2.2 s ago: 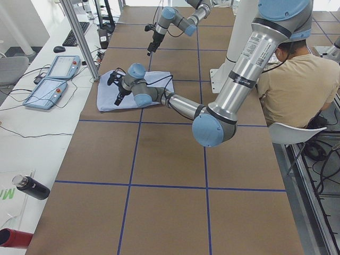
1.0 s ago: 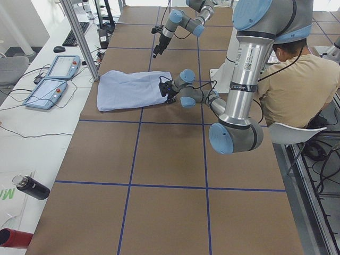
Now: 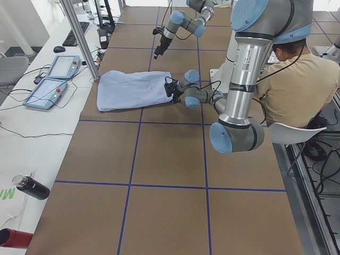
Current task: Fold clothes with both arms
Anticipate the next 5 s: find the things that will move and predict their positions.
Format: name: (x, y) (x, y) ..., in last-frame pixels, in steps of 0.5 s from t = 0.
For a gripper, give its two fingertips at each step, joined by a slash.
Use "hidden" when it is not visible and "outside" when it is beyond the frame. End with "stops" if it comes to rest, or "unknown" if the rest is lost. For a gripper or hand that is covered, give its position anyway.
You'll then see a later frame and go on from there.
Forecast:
robot's right gripper: (156, 60)/(161, 57) (158, 63)/(164, 59) (163, 69)/(169, 67) (163, 74)/(168, 73) (164, 77)/(169, 75) (164, 78)/(169, 76) (163, 79)/(168, 78) (164, 79)/(166, 79) (165, 77)/(165, 77) (164, 75)/(166, 73) (162, 76)/(164, 70)

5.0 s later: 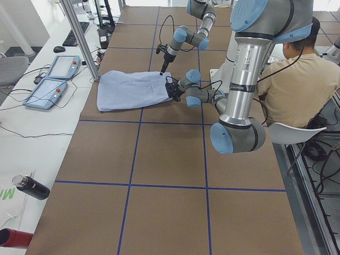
light blue shirt: (133, 90) (133, 90) (133, 90) (133, 90) (133, 90) (133, 90) (134, 90) (134, 90) (134, 90) (139, 88) (150, 83)
robot's left gripper: (170, 97)/(170, 97) (170, 97)/(170, 97) (170, 97)/(170, 97) (170, 97)/(170, 97) (170, 96)/(170, 96) (170, 96)/(170, 96) (170, 96)/(170, 96) (170, 96)/(170, 96) (170, 96)/(170, 95) (172, 89)/(172, 89) (177, 75)/(177, 75)
robot's right gripper: (162, 76)/(164, 70) (159, 73)/(162, 68) (160, 73)/(162, 67) (163, 77)/(167, 71) (164, 78)/(167, 73) (165, 80)/(169, 75) (165, 81)/(169, 77) (166, 81)/(168, 78) (167, 80)/(167, 80) (167, 75)/(167, 75) (174, 61)/(174, 61)

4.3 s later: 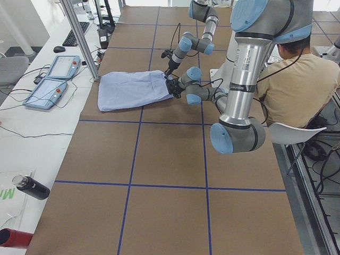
light blue shirt: (135, 90) (146, 85) (157, 81) (163, 79) (162, 81) (158, 84) (156, 85) stops
robot's left gripper: (171, 94)/(171, 94) (175, 81)/(175, 81) (181, 67)/(181, 67) (188, 58)/(188, 58) (174, 66)/(174, 66) (155, 79)/(155, 79) (147, 89)/(147, 88) (144, 92)/(144, 92) (139, 92)/(140, 87) (136, 93)/(141, 82) (130, 108)/(139, 98)
robot's right gripper: (166, 79)/(167, 79) (170, 66)/(170, 66) (182, 55)/(182, 55) (186, 47)/(186, 47) (169, 55)/(169, 55) (154, 64)/(155, 64) (150, 71)/(150, 70) (148, 74)/(149, 73) (141, 73)/(145, 69) (140, 52)/(143, 46) (153, 19)/(152, 14)

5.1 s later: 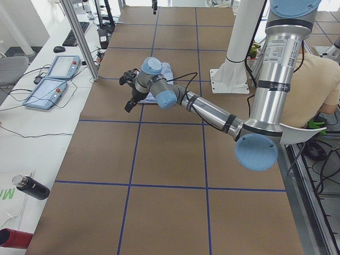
robot's left gripper: (128, 113)/(138, 103) (132, 141)/(141, 128) (138, 168)/(146, 152) (154, 185)/(159, 166) (157, 190)/(161, 171) (159, 194)/(162, 174) (157, 192)/(160, 172) (154, 190)/(158, 171) stops
robot's right gripper: (157, 15)/(155, 9) (172, 7)/(171, 2) (178, 7)/(177, 3) stops

